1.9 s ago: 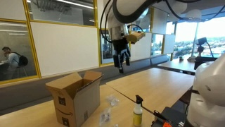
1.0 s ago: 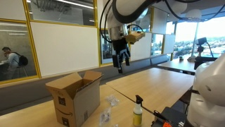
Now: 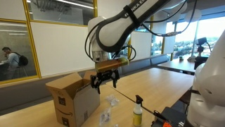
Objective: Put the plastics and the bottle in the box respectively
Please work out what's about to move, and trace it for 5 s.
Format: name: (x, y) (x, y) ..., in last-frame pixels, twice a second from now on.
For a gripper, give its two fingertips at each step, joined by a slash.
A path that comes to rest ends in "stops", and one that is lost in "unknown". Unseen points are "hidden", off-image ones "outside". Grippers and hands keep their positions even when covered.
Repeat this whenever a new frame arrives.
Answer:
gripper: (114, 87)/(100, 92) (115, 107)/(100, 112) (121, 120)/(107, 123) outside outside outside outside outside outside (116, 111)/(114, 111) (117, 88)/(115, 88)

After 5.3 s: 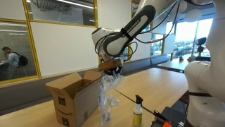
long clear plastic air-pillow strip: (107, 92) (110, 75) (111, 65) (105, 64) (97, 63) (81, 73) (74, 83) (74, 90) (74, 94) hidden hidden
gripper: (117, 77)/(115, 78) (121, 63)/(119, 64) (119, 53)/(117, 53) (112, 50)/(111, 51) (101, 52)/(100, 53) (87, 64)/(86, 64) (81, 77)/(80, 77) (83, 89)/(81, 89) (86, 91)/(81, 92) (89, 82)/(79, 84) (101, 70)/(92, 73)

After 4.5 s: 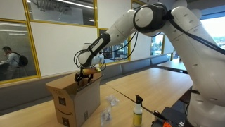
gripper: (88, 83)/(79, 85) (100, 70)/(91, 73) (113, 66)/(103, 71) (121, 79)/(110, 84) (122, 91)/(110, 94) (120, 99)/(109, 100) (117, 107)/(106, 108) (113, 113)/(103, 113) (112, 116)/(102, 117) (112, 119)/(102, 120) (110, 120)/(105, 121)

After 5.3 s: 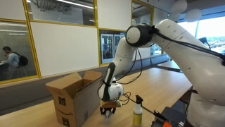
small clear plastic bag: (108, 115) (112, 102) (113, 87) (107, 76) (100, 77) (93, 79) hidden hidden hidden hidden hidden
gripper: (108, 118)/(106, 118) (112, 106)/(111, 106) (114, 88)/(113, 88) (107, 75)/(106, 75) (99, 72)/(98, 72) (93, 76)/(92, 76) (87, 85)/(86, 85) (85, 89)/(81, 89) (90, 86)/(81, 88) (95, 75)/(85, 77) (107, 65)/(97, 68)

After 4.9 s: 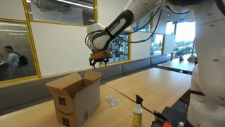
crumpled clear plastic piece: (112, 100) (112, 100) (112, 100) (112, 100) (112, 100) (112, 100) (112, 100) (112, 100) (113, 101) (113, 100) (113, 95)
gripper: (105, 66)/(95, 68) (118, 70)/(108, 74) (123, 79)/(113, 82) (126, 89)/(117, 92) (126, 96)/(118, 98) (122, 99)/(114, 102) (120, 101)/(113, 104) (119, 101)/(112, 104) (116, 103)/(113, 104) (116, 102)/(115, 103) (116, 97)/(115, 97)

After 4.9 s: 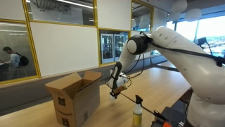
crumpled clear plastic piece: (113, 97) (110, 84) (103, 71) (95, 65) (88, 71) (84, 82) (79, 90) hidden hidden hidden hidden
open cardboard box: (75, 99) (75, 99) (75, 99) (75, 99) (75, 99) (75, 99) (75, 99) (80, 98) (84, 97) stops
gripper: (116, 98)/(115, 98) (114, 86)/(113, 86) (108, 72)/(107, 72) (99, 65)/(98, 66) (92, 72)/(90, 72) (89, 83)/(88, 83) (84, 90)/(83, 91) (89, 93)/(83, 96) (95, 86)/(86, 91) (104, 71)/(95, 77) (121, 69)/(111, 76)

